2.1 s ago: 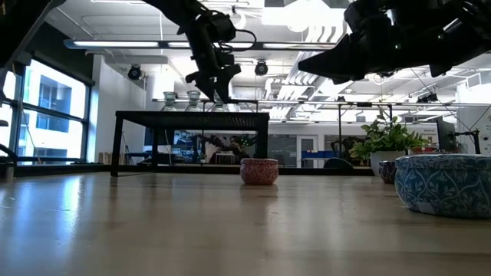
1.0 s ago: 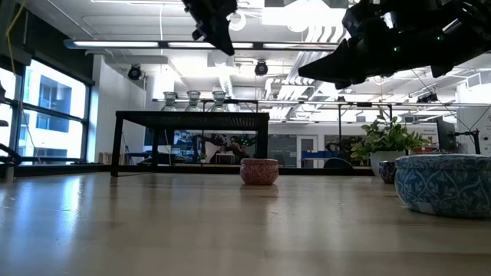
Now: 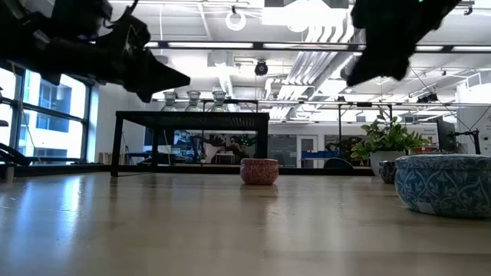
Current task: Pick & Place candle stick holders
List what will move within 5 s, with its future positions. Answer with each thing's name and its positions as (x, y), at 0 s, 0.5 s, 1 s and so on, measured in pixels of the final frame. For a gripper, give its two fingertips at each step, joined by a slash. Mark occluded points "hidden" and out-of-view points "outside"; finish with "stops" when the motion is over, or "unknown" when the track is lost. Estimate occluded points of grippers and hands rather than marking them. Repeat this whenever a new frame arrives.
ribbed clear glass candle holder: hidden hidden hidden hidden hidden hidden (409, 77) (288, 77) (315, 139) (310, 159) (310, 159)
robot's left gripper: (190, 81)/(190, 81) (186, 82)/(186, 82) (187, 79)/(187, 79) (188, 74)/(188, 74) (188, 74)/(188, 74) (188, 74)/(188, 74) (188, 88)/(188, 88) (187, 94)/(187, 94) (185, 98)/(185, 98) (185, 99)/(185, 99) (183, 105)/(183, 104)
robot's right gripper: (347, 85)/(347, 85) outside outside outside outside outside (358, 49)/(364, 62) (288, 61)/(293, 67) (315, 135)/(317, 136) (307, 149)/(311, 150) (303, 105)/(308, 107)

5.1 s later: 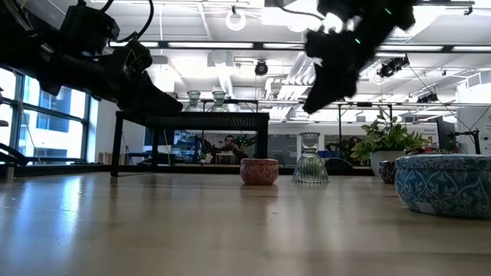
ribbed clear glass candle holder: (310, 159) (310, 159) (307, 149) (304, 139) (305, 85) (261, 92) (250, 99) (247, 105) stops
robot's right gripper: (304, 111)/(307, 113) (320, 132)/(327, 136) (299, 146)/(313, 149) (294, 133)/(301, 136) (293, 52)/(300, 57) (245, 71)/(251, 75) (242, 88)/(249, 91) (239, 93)/(246, 96) (239, 93)/(246, 97) (238, 92)/(248, 96) (247, 51)/(257, 55)

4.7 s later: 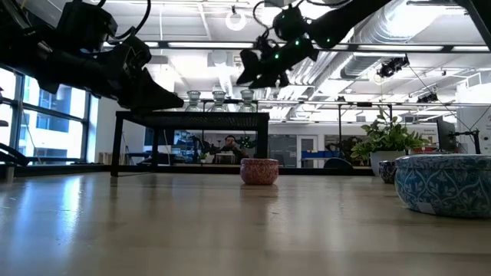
robot's right gripper: (238, 82)/(249, 86) (260, 44)/(266, 45) (304, 68)/(304, 68) (362, 108)/(362, 108) (407, 129)/(410, 130) (381, 132)/(405, 137) (378, 149)/(402, 148) (375, 168)/(400, 170) (375, 162)/(399, 163) (377, 163)/(403, 164) (381, 166)/(407, 167)

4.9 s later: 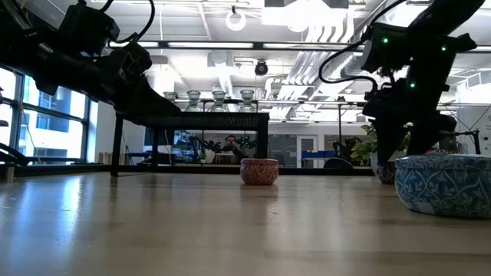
black patterned round candle holder: (394, 172) (393, 172) (372, 147) (301, 80) (252, 95) (247, 108) stops
robot's left gripper: (180, 111)/(180, 111) (180, 112)/(180, 111) (180, 112)/(180, 111) (180, 110)/(180, 109) (182, 107)/(182, 107) (181, 107)/(181, 107) (181, 107)/(181, 107) (181, 107)/(181, 107) (181, 107)/(181, 107) (180, 108)/(180, 108) (225, 117)/(225, 117)
robot's right gripper: (382, 164)/(408, 165) (382, 172)/(403, 173) (364, 155)/(382, 159) (284, 64)/(300, 74) (242, 95)/(256, 99) (240, 104)/(254, 108) (239, 106)/(253, 109) (237, 104)/(252, 106) (248, 71)/(259, 73) (285, 101)/(286, 102) (300, 110)/(300, 110)

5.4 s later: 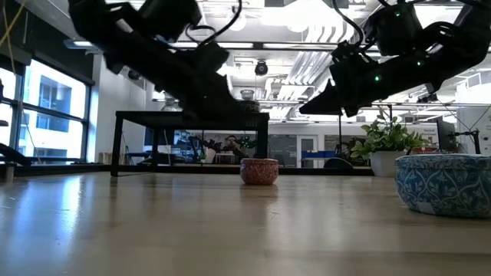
red patterned round candle holder: (259, 172) (259, 172) (259, 172) (258, 172) (258, 172) (253, 163) (236, 98) (222, 96) (215, 107) stops
robot's left gripper: (243, 128)/(249, 123) (249, 148)/(273, 141) (247, 161)/(270, 161) (252, 164)/(273, 164) (252, 169)/(272, 171) (251, 164)/(267, 165) (238, 103)/(250, 93) (210, 97)/(225, 93) (211, 110)/(226, 107) stops

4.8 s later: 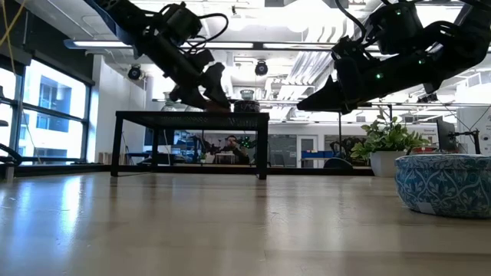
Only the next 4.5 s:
blue patterned round candle holder: (450, 186) (450, 186) (450, 186) (450, 186) (450, 186) (447, 186) (423, 180) (396, 176) (365, 181) (348, 178)
robot's left gripper: (213, 110)/(228, 106) (211, 102)/(226, 99) (202, 72)/(206, 70) (184, 93)/(184, 92) (184, 94)/(184, 93) (184, 94)/(184, 93) (184, 94)/(184, 93) (180, 104)/(180, 103) (172, 116)/(172, 116) (174, 113)/(174, 112)
robot's right gripper: (297, 107)/(297, 107) (297, 107)/(297, 107) (297, 107)/(297, 107) (324, 123)/(324, 123) (443, 102)/(432, 118) (482, 166)/(436, 166) (478, 221)/(429, 198) (432, 185)/(404, 178) (395, 177)/(374, 175) (368, 200)/(346, 188)

